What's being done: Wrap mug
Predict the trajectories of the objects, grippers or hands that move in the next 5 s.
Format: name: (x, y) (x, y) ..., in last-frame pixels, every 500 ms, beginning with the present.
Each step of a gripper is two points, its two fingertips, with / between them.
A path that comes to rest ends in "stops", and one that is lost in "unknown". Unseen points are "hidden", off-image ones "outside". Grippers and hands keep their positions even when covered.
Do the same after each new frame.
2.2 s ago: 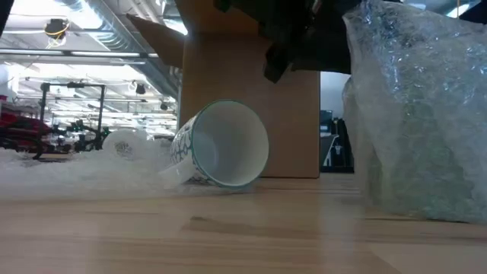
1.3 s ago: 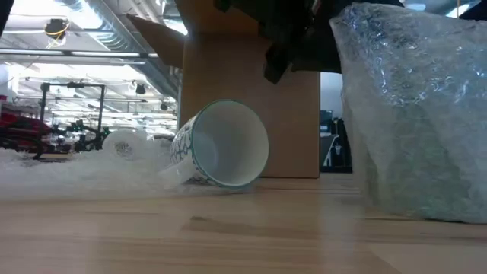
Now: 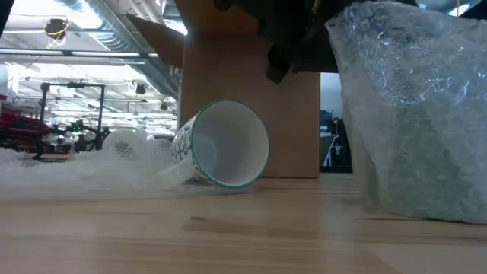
bubble-wrapped green mug: (426, 118) (420, 116) (413, 117) (408, 118) (411, 117) (407, 117) (407, 124) (410, 128) (414, 129) (418, 130) (421, 130)
white mug with blue pattern: (220, 145) (220, 145) (220, 145) (220, 145) (220, 145) (221, 146) (227, 149) stops
left gripper: (399, 81)/(411, 74) (389, 74)/(401, 66) (376, 75)/(388, 67) (364, 78)/(377, 71) (342, 62)/(360, 53) (271, 93)/(300, 78) (296, 144)/(336, 145) (314, 177)/(360, 187) (319, 180)/(364, 190) stops
right gripper: (441, 107)/(479, 107) (439, 107)/(478, 107) (436, 105)/(477, 105) (433, 101)/(476, 101) (423, 94)/(471, 94) (395, 94)/(452, 94) (393, 107)/(450, 107) (392, 116)/(449, 116) (393, 118)/(450, 118) (397, 118)/(454, 118) (401, 118)/(456, 118)

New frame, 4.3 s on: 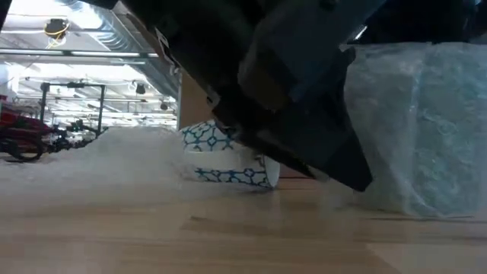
bubble-wrapped green mug: (417, 129) (420, 130) (422, 130) (425, 131) (427, 132) (428, 133) (430, 132) (441, 131) (451, 130) (460, 129) hidden
left gripper: (320, 181)/(364, 191) (322, 181)/(364, 191) (323, 181)/(364, 191) (325, 181)/(364, 191) (325, 182)/(364, 192) (325, 182)/(364, 192) (325, 181)/(365, 190) (326, 170)/(368, 175) (327, 160)/(372, 160) (327, 151)/(374, 148) outside
right gripper: (396, 118)/(453, 118) (399, 118)/(455, 118) (403, 118)/(458, 118) (407, 118)/(460, 118) (417, 118)/(468, 118) (425, 117)/(473, 117) (431, 114)/(476, 114) (439, 113)/(480, 113) (447, 111)/(483, 111) (453, 110)/(485, 110) outside

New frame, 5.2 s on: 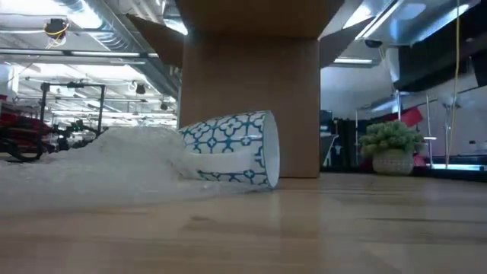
white mug with blue pattern: (231, 151) (231, 151) (231, 151) (231, 151) (231, 151) (231, 151) (231, 151) (231, 151) (231, 151) (231, 149) (307, 123)
left gripper: outside outside (139, 72)/(144, 67) (137, 73)/(143, 68) (135, 74)/(142, 69) (133, 75)/(140, 70) (127, 83)/(134, 78) (119, 92)/(126, 88) (127, 104)/(139, 100) (123, 105)/(136, 101) (126, 110)/(141, 106)
right gripper: outside outside outside outside outside outside outside (314, 17)/(326, 21) (284, 104)/(285, 116) (245, 131)/(247, 142) (310, 107)/(326, 122)

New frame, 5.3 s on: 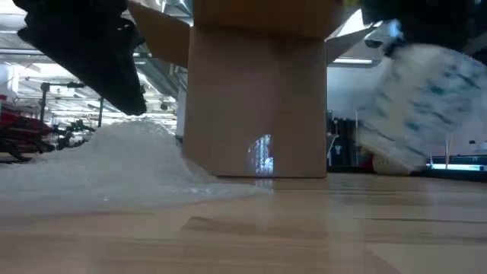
white mug with blue pattern: (420, 105) (460, 134) (455, 142) stops
bubble wrap sheet: (110, 174) (110, 174) (110, 176) (111, 176) (112, 175) (116, 163) (143, 162) (158, 164) (150, 165) stops
left gripper: (129, 115)/(144, 112) (122, 119)/(139, 119) (123, 141)/(149, 134) (135, 148)/(150, 142) (140, 138)/(149, 134) (130, 93)/(139, 89) outside outside outside (100, 82)/(115, 76) (79, 106)/(101, 102)
right gripper: (403, 91)/(434, 107) (449, 122)/(479, 133) (439, 97)/(461, 99) (372, 60)/(392, 56) (277, 94)/(296, 100) (234, 168)/(249, 173) (330, 176)/(346, 178) (396, 171)/(413, 171) (374, 171)/(396, 174) (366, 169)/(396, 176) (363, 166)/(391, 174)

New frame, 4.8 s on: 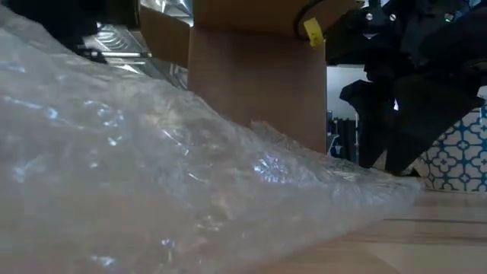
bubble wrap sheet: (149, 167) (149, 167) (149, 167) (147, 168) (145, 169) (144, 168) (138, 154) (128, 121) (126, 106) (212, 149) (242, 182)
left gripper: (72, 103)/(95, 99) (89, 111)/(109, 107) (93, 119)/(112, 115) (71, 138)/(94, 134) (76, 130)/(98, 127) (109, 100)/(121, 97) (128, 81)/(135, 79) outside outside outside outside
right gripper: (364, 167)/(393, 175) (360, 165)/(387, 172) (358, 164)/(384, 170) (350, 161)/(377, 166) (340, 152)/(366, 158) (331, 139)/(355, 150) (331, 103)/(346, 111) (310, 66)/(315, 69) (269, 127)/(276, 135) (346, 167)/(359, 173) (377, 152)/(396, 155)

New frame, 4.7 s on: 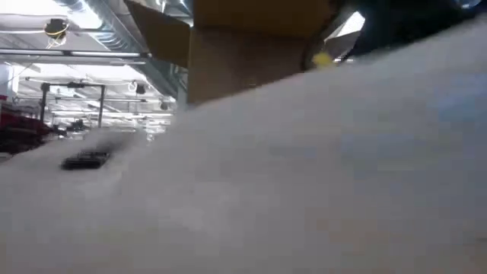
bubble wrap sheet: (278, 179) (219, 185) (160, 190) (141, 183) (141, 181) (141, 161) (151, 173) (170, 175) (223, 169) (246, 170) (247, 174)
left gripper: outside outside (75, 162)/(84, 159) (61, 164)/(72, 161) (49, 180)/(65, 175) (15, 186)/(42, 181) (37, 182)/(61, 177) (44, 182)/(68, 175) (34, 184)/(60, 178) (62, 148)/(77, 144) (75, 146)/(83, 141)
right gripper: (403, 152)/(419, 156) (360, 152)/(380, 154) (316, 152)/(342, 152) (263, 128)/(274, 137) (289, 181)/(317, 180) (403, 156)/(441, 179) (303, 148)/(314, 150) (315, 170)/(337, 172) (324, 114)/(349, 109) (398, 82)/(425, 81) (450, 87)/(479, 84)

